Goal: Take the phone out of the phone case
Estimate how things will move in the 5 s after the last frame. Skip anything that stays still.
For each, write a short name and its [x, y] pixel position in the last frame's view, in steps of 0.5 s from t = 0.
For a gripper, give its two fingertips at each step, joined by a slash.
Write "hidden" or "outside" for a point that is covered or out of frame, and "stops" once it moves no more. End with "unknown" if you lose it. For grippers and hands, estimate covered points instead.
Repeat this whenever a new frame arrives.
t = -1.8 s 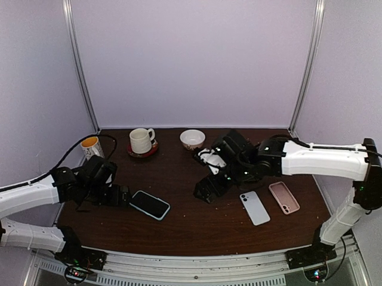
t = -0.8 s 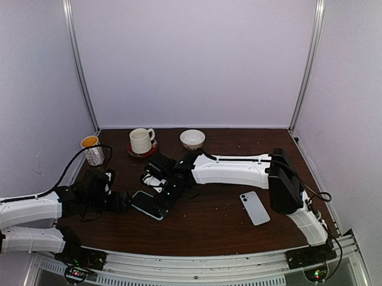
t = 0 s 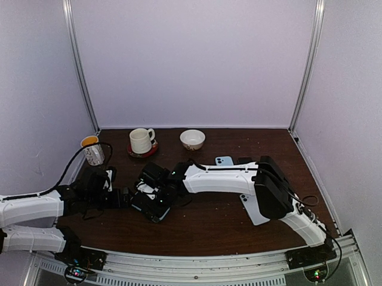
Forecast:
white phone with black screen: [149, 206] [149, 206] [152, 208] [166, 204] [170, 192] [173, 179] [174, 172] [173, 173] [175, 174] [178, 164] [182, 146]
light blue phone case: [149, 206] [149, 206] [152, 208] [166, 204] [170, 192] [173, 179] [174, 172] [173, 173] [175, 174] [178, 164] [182, 146]
robot's left gripper: [115, 198]/[135, 197] [115, 198]/[134, 197] [114, 195]/[133, 194] [117, 184]/[135, 183] [123, 172]/[136, 171] [138, 170]/[146, 168] [152, 167]/[155, 164] [156, 168]/[157, 168] [157, 169]/[158, 169] [159, 157]/[159, 157] [160, 140]/[161, 140]
robot's right gripper: [149, 218]/[163, 201] [149, 216]/[162, 201] [152, 216]/[162, 202] [169, 216]/[180, 201] [177, 200]/[188, 183] [185, 185]/[197, 166] [179, 188]/[190, 167] [180, 189]/[191, 168] [176, 178]/[196, 152] [200, 159]/[221, 142] [210, 158]/[221, 150]

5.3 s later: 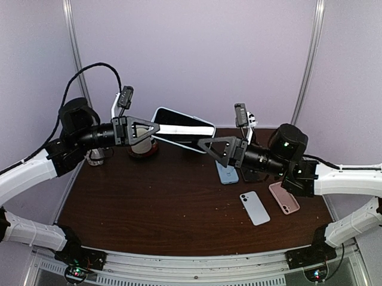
white phone with black screen: [183, 130] [182, 126] [180, 121] [180, 120] [187, 125] [203, 135] [213, 153] [219, 173] [214, 188] [205, 196] [201, 198]
light blue phone case: [183, 130] [182, 126] [180, 121] [180, 120] [187, 125] [203, 134] [213, 152] [219, 172] [214, 186] [205, 196] [201, 197]
robot's left gripper: [159, 127]/[159, 127] [157, 123]/[156, 122] [155, 121]/[155, 120] [155, 121]/[155, 120] [150, 124]/[152, 121] [133, 117]/[145, 122] [139, 118]/[151, 134] [161, 136]/[162, 158] [168, 171]/[161, 192] [174, 187]/[166, 205] [175, 195]/[168, 209]
robot's right gripper: [200, 141]/[204, 141] [195, 131]/[195, 132] [195, 123]/[195, 125] [194, 121]/[194, 122] [199, 131]/[199, 131] [216, 135]/[217, 135] [224, 154]/[225, 152] [231, 174]/[232, 172] [226, 179]/[226, 176] [218, 196]/[217, 193] [214, 195]/[213, 192]

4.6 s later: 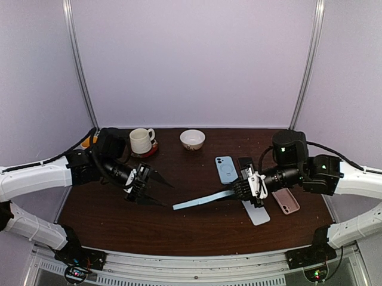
white phone with black screen: [204, 200] [199, 197] [196, 197] [193, 199] [193, 200] [193, 203] [194, 206] [193, 211] [192, 214] stops
light blue phone case: [204, 200] [199, 196] [196, 196] [193, 198] [193, 199] [193, 202] [194, 205] [193, 209] [192, 213] stops
robot's left gripper: [174, 189]/[166, 206] [175, 196]/[168, 210] [176, 196]/[169, 210] [175, 199]/[169, 210] [174, 201]/[170, 209] [174, 204]/[170, 211] [175, 207]/[171, 214] [174, 212]/[170, 218] [173, 215]/[168, 221] [172, 217]/[168, 222] [173, 207]/[162, 222]
robot's right gripper: [216, 197]/[216, 194] [213, 194]/[212, 191] [209, 194]/[209, 190] [207, 195]/[206, 192] [206, 196]/[206, 193] [206, 200]/[205, 196] [206, 203]/[205, 200] [204, 208]/[203, 206] [202, 212]/[201, 209] [202, 215]/[201, 213] [204, 212]/[203, 209]

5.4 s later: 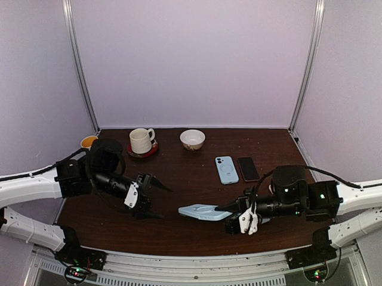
white phone with black screen: [205, 213] [213, 206] [217, 200] [219, 195] [219, 193] [212, 198] [207, 204] [207, 206] [207, 209] [205, 219] [204, 226]
light blue phone case: [205, 212] [213, 204] [217, 199] [219, 193] [219, 191] [212, 196] [207, 201] [207, 203] [207, 205] [205, 214] [205, 221]
robot's left gripper: [173, 193]/[164, 218] [170, 181]/[166, 208] [167, 179]/[164, 205] [167, 183]/[163, 206] [167, 186]/[162, 208] [171, 200]/[164, 220] [175, 204]/[169, 219] [175, 208]/[171, 218] [174, 212]/[171, 220] [171, 222]/[168, 228] [171, 223]/[168, 228]
robot's right gripper: [216, 213]/[216, 210] [225, 206]/[225, 203] [232, 201]/[232, 198] [239, 197]/[239, 193] [240, 194]/[240, 190] [230, 201]/[230, 196] [228, 203]/[227, 198] [227, 205]/[227, 200] [229, 208]/[228, 204] [224, 213]/[223, 209] [226, 223]/[224, 219]

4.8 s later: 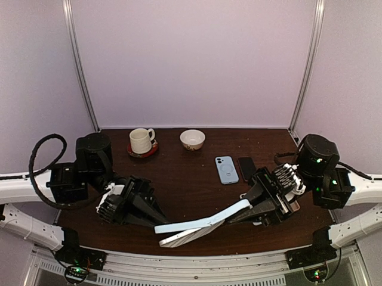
white phone with black screen: [204, 226] [208, 217] [219, 195] [216, 174] [209, 171] [200, 172] [191, 171] [182, 164] [173, 157] [167, 153] [167, 157]
light blue phone case: [205, 220] [209, 213] [219, 191] [217, 171] [209, 168] [200, 169] [192, 167] [183, 159] [175, 152] [169, 148] [169, 152]
robot's left gripper: [171, 223]/[168, 228] [178, 207]/[169, 229] [165, 172]/[168, 196] [163, 166]/[160, 187] [157, 169]/[152, 190] [153, 172]/[149, 190] [156, 168]/[152, 189] [157, 158]/[154, 176] [154, 154]/[153, 165] [153, 145]/[151, 176] [151, 152]/[150, 167]
robot's right gripper: [227, 222]/[224, 218] [224, 216]/[222, 212] [238, 197]/[238, 193] [234, 175]/[235, 171] [226, 175]/[226, 171] [215, 175]/[215, 171] [210, 175]/[210, 171] [197, 164]/[198, 160] [190, 161]/[191, 157] [183, 158]/[183, 154] [182, 159]/[182, 156]

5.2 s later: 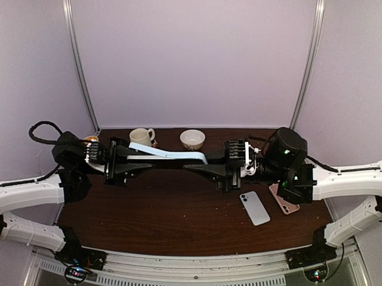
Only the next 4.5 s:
white phone with black screen: [167, 159] [170, 163] [172, 168] [174, 178] [177, 186] [173, 193] [171, 202] [170, 208] stops
light blue phone case: [169, 154] [171, 158] [174, 164] [175, 174] [178, 181] [174, 189] [172, 199] [171, 205] stops
robot's left gripper: [154, 159]/[154, 164] [157, 163]/[157, 166] [159, 166]/[159, 169] [163, 176]/[163, 178] [166, 182]/[166, 185] [163, 190]/[162, 192] [163, 201]/[162, 202] [161, 207]/[161, 208] stops
robot's right gripper: [185, 165]/[185, 161] [187, 168]/[188, 164] [188, 175]/[189, 159] [201, 180]/[202, 152] [206, 181]/[210, 155] [200, 196]/[202, 165] [188, 214]/[188, 183] [180, 218]/[182, 189] [170, 221]/[173, 193] [165, 223]/[168, 196]

